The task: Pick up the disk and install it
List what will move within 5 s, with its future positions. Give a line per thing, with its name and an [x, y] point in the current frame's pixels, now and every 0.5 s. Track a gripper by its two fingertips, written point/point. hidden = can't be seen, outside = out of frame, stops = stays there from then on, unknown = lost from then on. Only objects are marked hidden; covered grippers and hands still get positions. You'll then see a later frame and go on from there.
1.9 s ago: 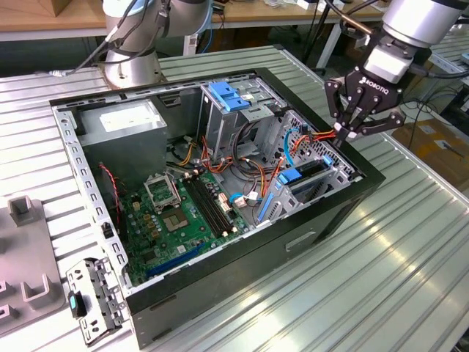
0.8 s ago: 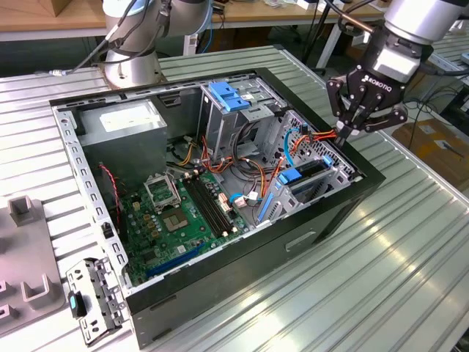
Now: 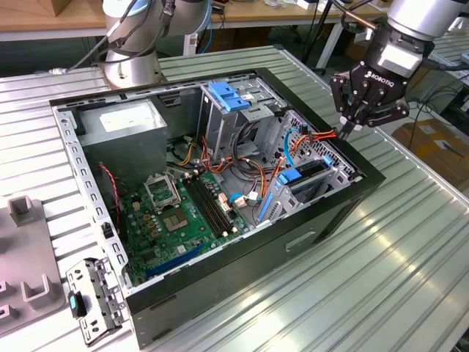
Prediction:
gripper: [343, 135]/[343, 135] [344, 133]/[345, 133] [345, 133]/[345, 133] [341, 130]/[342, 130] [341, 131]/[342, 131] [341, 131]/[342, 131] [338, 130]/[345, 132] [338, 129]/[345, 132] [335, 129]/[347, 133] stops

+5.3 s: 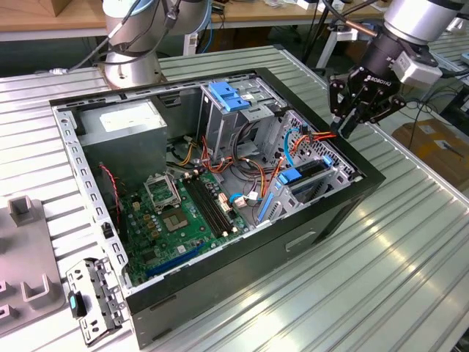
gripper: [334, 130]/[345, 133] [333, 132]/[343, 134] [332, 131]/[343, 133] [333, 132]/[344, 133] [335, 132]/[342, 133] [338, 130]/[342, 130] [334, 132]/[337, 133] stops

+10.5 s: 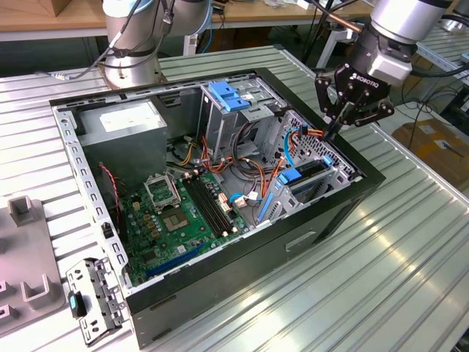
black SATA power connector with red and orange wires: [327, 136] [326, 136] [326, 136] [325, 136] [324, 136] [323, 136] [323, 136] [322, 136] [321, 136] [322, 138] [319, 142]
gripper: [327, 133]/[331, 134] [327, 133]/[330, 134] [327, 132]/[330, 134] [326, 133]/[329, 135] [325, 133]/[329, 135] [325, 133]/[328, 135] [322, 134]/[325, 136] [322, 134]/[325, 136] [321, 134]/[325, 136] [323, 136]/[327, 139] [321, 140]/[324, 142]

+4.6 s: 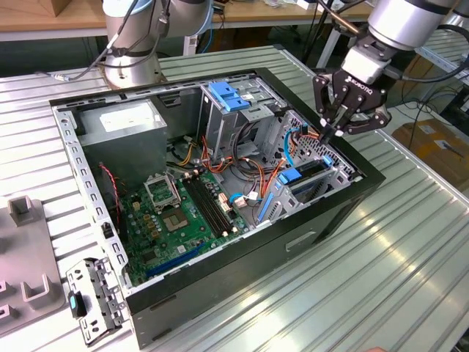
black SATA power connector with red and orange wires: [322, 139] [318, 143] [313, 147] [307, 150] [307, 151] [307, 151] [306, 152] [307, 153] [310, 154] [312, 156] [315, 158]
gripper: [324, 137]/[327, 140] [320, 141]/[323, 143] [317, 144]/[320, 146] [308, 150]/[312, 152] [306, 153]/[309, 155] [306, 153]/[309, 155] [307, 151]/[310, 154] [311, 150]/[313, 153] [314, 155]/[316, 158] [313, 159]/[315, 162] [313, 159]/[315, 162]

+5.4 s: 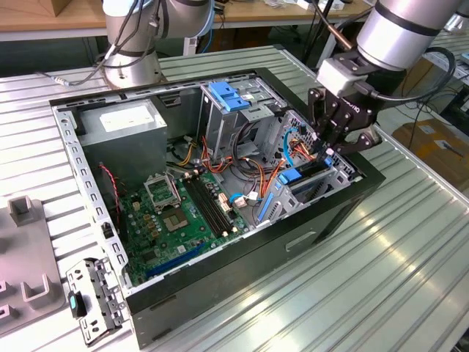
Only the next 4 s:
gripper: [315, 152]/[321, 158] [317, 153]/[320, 156] [318, 154]/[319, 154] [318, 154]/[319, 155] [312, 157]/[313, 157] [314, 154]/[314, 154] [319, 144]/[319, 144] [317, 134]/[317, 134] [308, 125]/[309, 125]

